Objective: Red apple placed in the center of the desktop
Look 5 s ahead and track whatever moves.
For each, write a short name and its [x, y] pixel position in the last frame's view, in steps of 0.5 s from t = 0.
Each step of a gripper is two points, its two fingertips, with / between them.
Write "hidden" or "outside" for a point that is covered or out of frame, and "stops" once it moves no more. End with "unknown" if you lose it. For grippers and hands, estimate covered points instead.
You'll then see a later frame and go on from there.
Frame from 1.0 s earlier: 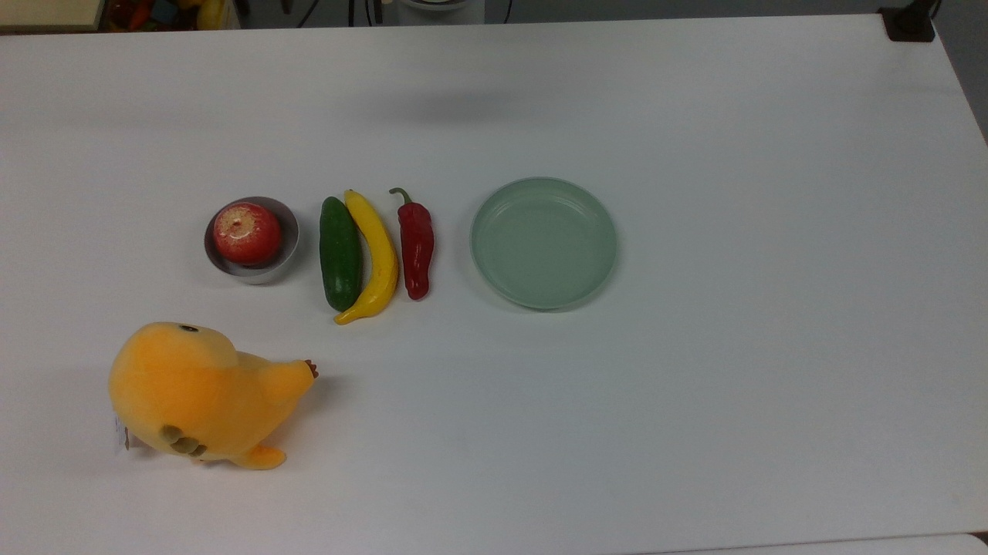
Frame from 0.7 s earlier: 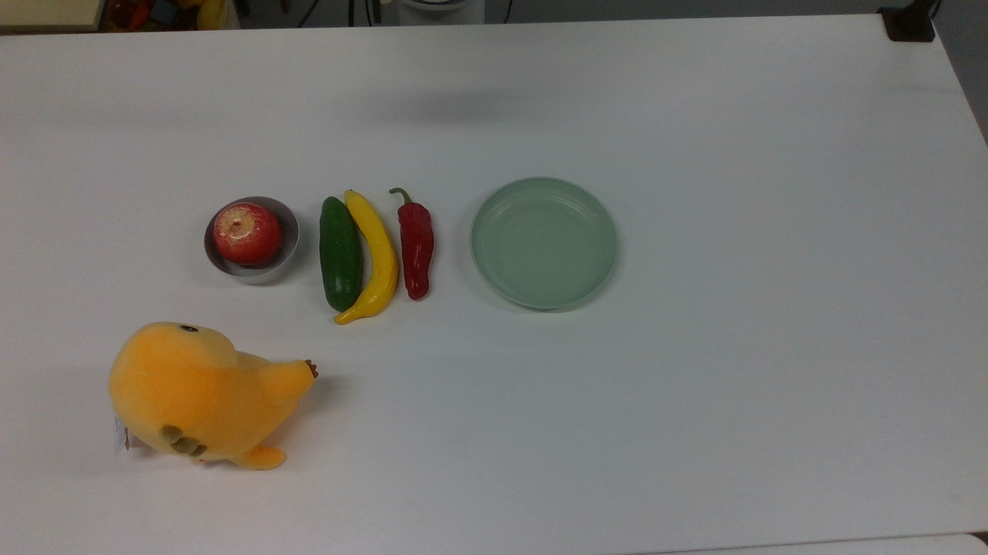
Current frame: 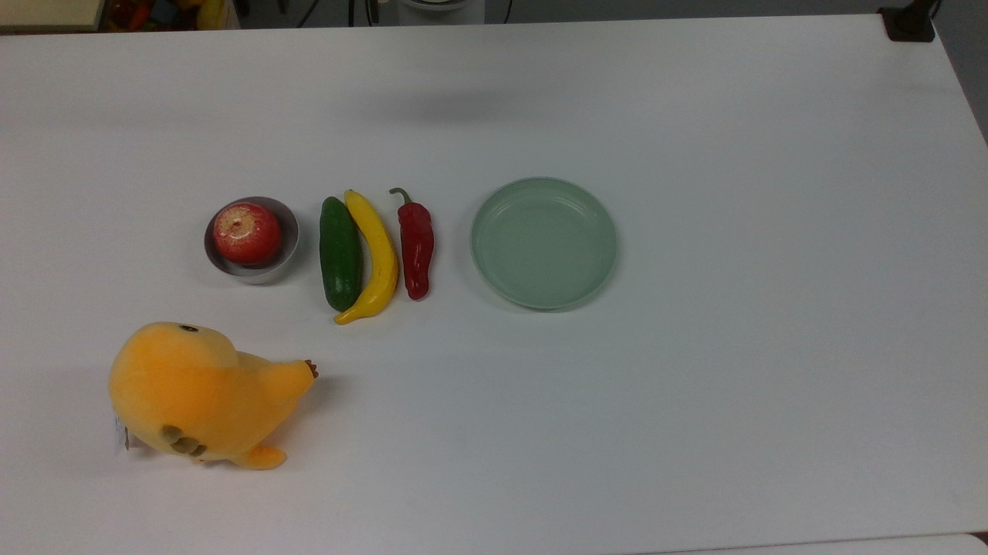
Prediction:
red apple: [247, 234] [247, 234] [247, 234] [247, 234] [247, 234] [247, 234] [247, 234] [247, 234] [243, 236] [254, 234] [259, 201]
black two-finger gripper: [282, 12]/[375, 23] [279, 12]/[372, 25] [270, 14]/[362, 17] [196, 34]/[287, 29] [161, 104]/[249, 105] [152, 168]/[235, 171] [176, 211]/[255, 211] [194, 230]/[271, 229] [206, 239]/[270, 236] [216, 236]/[278, 237] [221, 199]/[283, 206]

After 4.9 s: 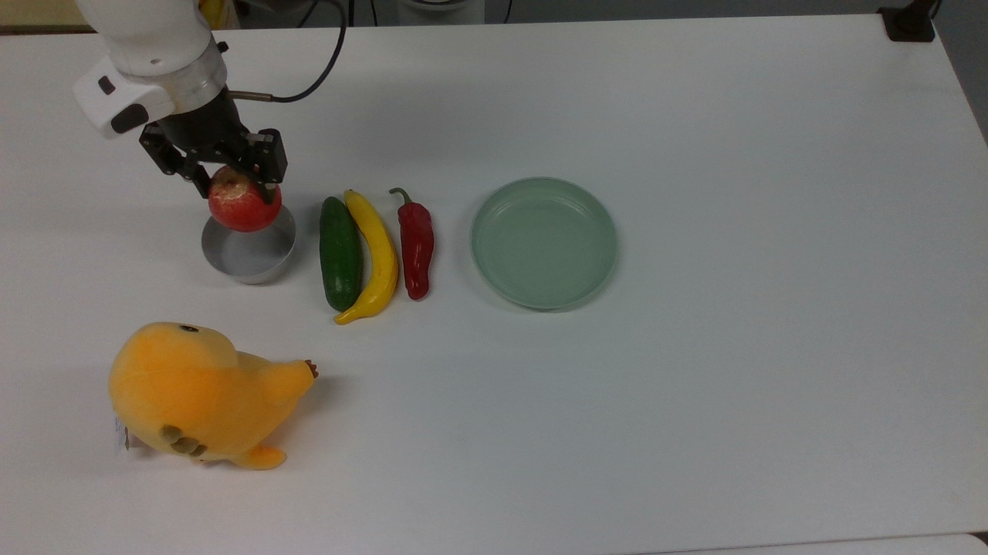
red apple: [245, 197] [344, 224] [404, 272] [436, 302] [449, 316] stops
black two-finger gripper: [207, 196]/[269, 202] [307, 223]/[371, 229] [368, 269]/[433, 274] [404, 303]/[465, 306] [416, 319]/[480, 320] [414, 316]/[489, 316] [389, 262]/[469, 264] [360, 165]/[446, 169] [320, 64]/[409, 71] [293, 3]/[384, 11] [290, 0]/[381, 8]

